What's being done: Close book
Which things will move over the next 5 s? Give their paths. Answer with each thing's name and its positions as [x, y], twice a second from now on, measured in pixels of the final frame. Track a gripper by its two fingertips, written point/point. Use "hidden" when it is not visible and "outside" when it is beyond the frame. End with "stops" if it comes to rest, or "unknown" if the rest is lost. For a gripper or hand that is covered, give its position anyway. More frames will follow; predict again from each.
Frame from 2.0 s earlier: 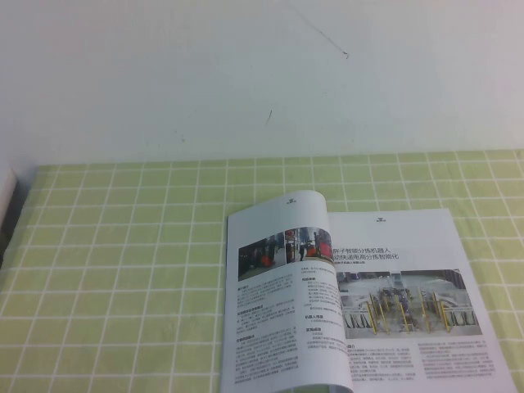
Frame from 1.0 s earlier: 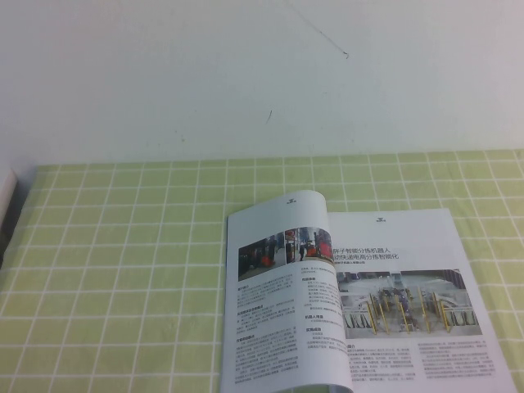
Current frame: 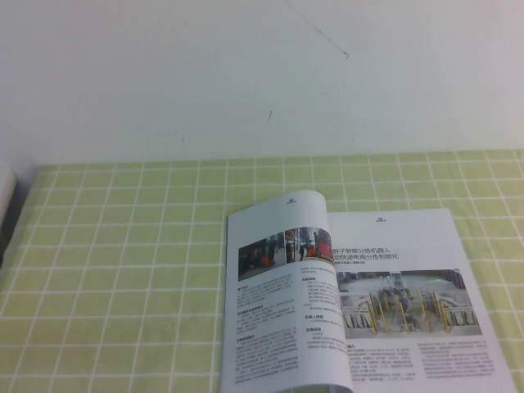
left gripper: outside outside outside outside [84, 251]/[86, 286] [139, 257]/[157, 301] [151, 246]/[167, 277] [174, 282]/[163, 309] [216, 286]/[199, 310] [230, 281]/[218, 311] [254, 278]/[245, 305]
right gripper: outside outside outside outside outside [487, 286]/[491, 300] [444, 301]/[452, 316] [435, 302]/[447, 316] [421, 313]/[431, 327] [417, 328]/[427, 341] [417, 328]/[427, 341]

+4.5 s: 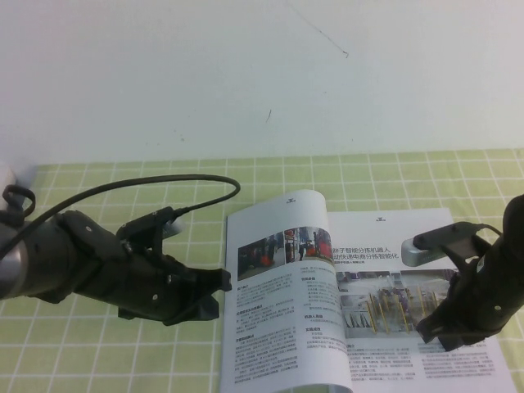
magazine book: [360, 299] [366, 298] [372, 298] [371, 298] [365, 299] [378, 298] [379, 298] [366, 299] [381, 298] [393, 300] [405, 303]
left gripper: [230, 281]/[218, 311] [254, 278]/[245, 305] [278, 276]/[273, 299] [272, 277]/[264, 299] [247, 279]/[232, 304] [283, 290]/[265, 311] [319, 254]/[300, 272] [265, 264]/[239, 293] [295, 260]/[276, 285] [327, 210]/[305, 215] [359, 159]/[335, 145]

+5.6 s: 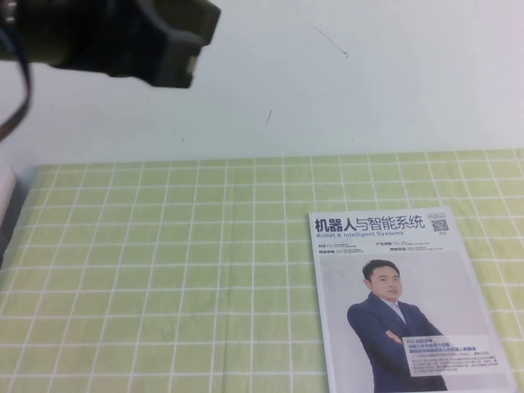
left gripper: [218, 16]/[190, 80] [72, 241]/[66, 264] outside outside outside outside outside outside outside outside outside

